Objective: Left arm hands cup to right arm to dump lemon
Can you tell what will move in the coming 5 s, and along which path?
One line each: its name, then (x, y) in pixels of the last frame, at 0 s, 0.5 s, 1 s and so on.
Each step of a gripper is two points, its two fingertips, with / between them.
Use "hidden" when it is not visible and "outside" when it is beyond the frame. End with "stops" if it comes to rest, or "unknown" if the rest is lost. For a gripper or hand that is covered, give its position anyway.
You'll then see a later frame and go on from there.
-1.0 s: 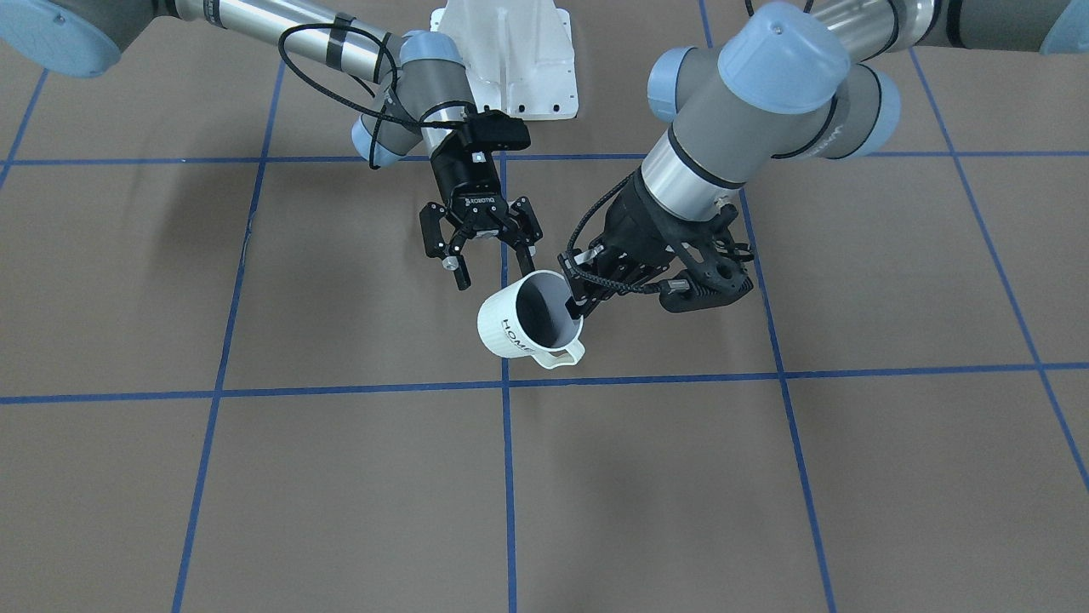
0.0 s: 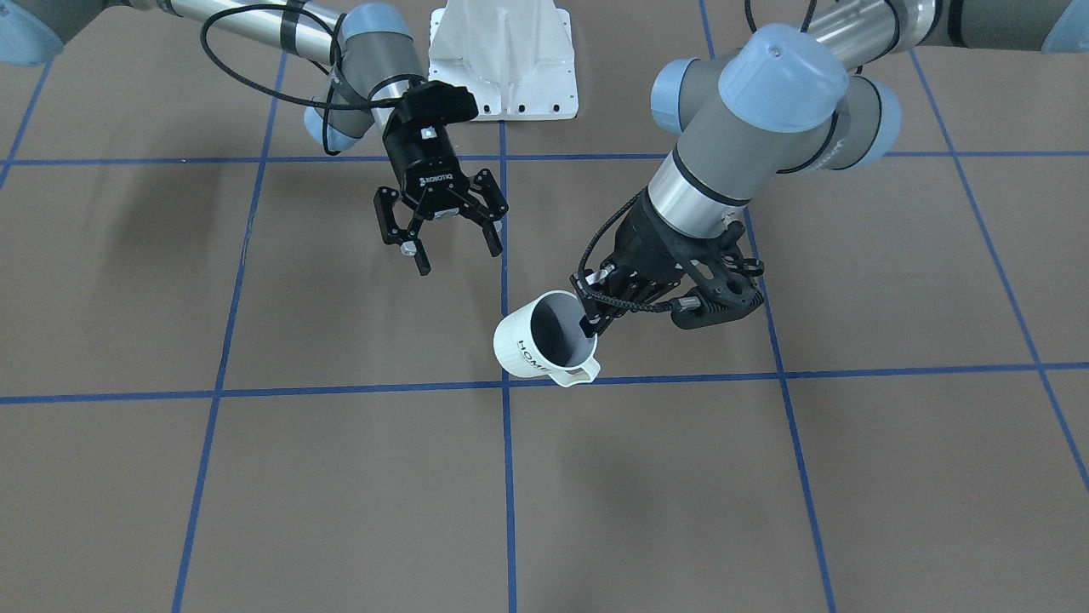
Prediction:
white mug: (546, 337) (597, 350) (647, 363) (699, 371) (769, 361) (864, 336) (886, 322) stops
robot's left gripper: (589, 333)/(586, 334) (607, 342)/(604, 343) (659, 359)/(656, 359) (745, 367)/(742, 367) (847, 352)/(844, 352) (912, 330)/(909, 329) (932, 316)/(922, 315) (993, 313)/(928, 307) outside/(1087, 271) outside outside
robot's right gripper: (496, 258)/(430, 275) (448, 333)/(372, 357) (374, 397)/(291, 426) (274, 392)/(189, 421) (150, 382)/(60, 400) (3, 355)/outside outside outside outside outside outside

